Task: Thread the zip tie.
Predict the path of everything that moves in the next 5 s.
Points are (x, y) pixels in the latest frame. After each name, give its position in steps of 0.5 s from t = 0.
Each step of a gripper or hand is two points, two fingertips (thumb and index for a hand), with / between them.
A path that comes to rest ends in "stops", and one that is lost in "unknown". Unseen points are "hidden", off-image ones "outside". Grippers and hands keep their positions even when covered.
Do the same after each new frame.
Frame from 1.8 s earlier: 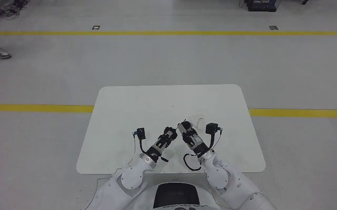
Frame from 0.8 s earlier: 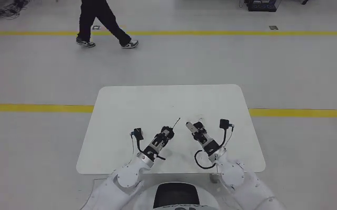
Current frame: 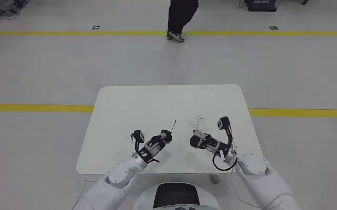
black zip tie: (173, 127) (176, 127) (180, 133) (184, 139) (184, 141) stops
robot's left gripper: (169, 132)/(169, 131) (173, 131)/(173, 131) (176, 134)/(176, 134) (181, 142)/(181, 142) (182, 143)/(182, 143) stops
robot's right gripper: (194, 131)/(191, 140) (201, 133)/(190, 146) (202, 134)/(188, 151) (204, 133)/(186, 154) (193, 139)/(184, 149) (189, 143)/(185, 147) (187, 145)/(186, 146) stops

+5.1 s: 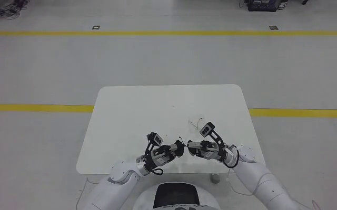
black zip tie: (183, 143) (183, 143) (186, 145) (188, 144) stops
robot's right gripper: (187, 145)/(187, 145) (189, 144)/(189, 144) (191, 144)/(191, 144) (193, 142)/(193, 142) (195, 141)/(195, 141) (197, 140)/(196, 141) (198, 140)/(198, 140) (199, 139)/(199, 139) (200, 139)/(199, 139) (200, 139)/(200, 139) (197, 141)/(197, 141)

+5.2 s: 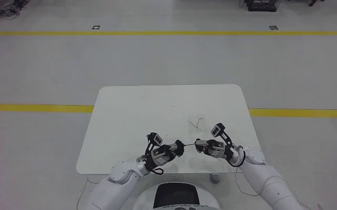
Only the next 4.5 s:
black zip tie: (189, 144) (188, 145) (186, 147) (185, 148) (184, 147) (183, 145) (182, 141) (179, 138) stops
robot's left gripper: (183, 144)/(183, 144) (183, 144)/(183, 144) (183, 144)/(183, 144) (183, 144)/(183, 144) (183, 144)/(183, 144) (179, 137)/(179, 136) (177, 132)/(177, 132) (173, 129)/(172, 129) stops
robot's right gripper: (195, 142)/(194, 142) (192, 144)/(192, 144) (193, 144)/(193, 144) (196, 142)/(196, 142) (205, 134)/(198, 142) (217, 128)/(202, 141) (222, 125)/(206, 137) stops

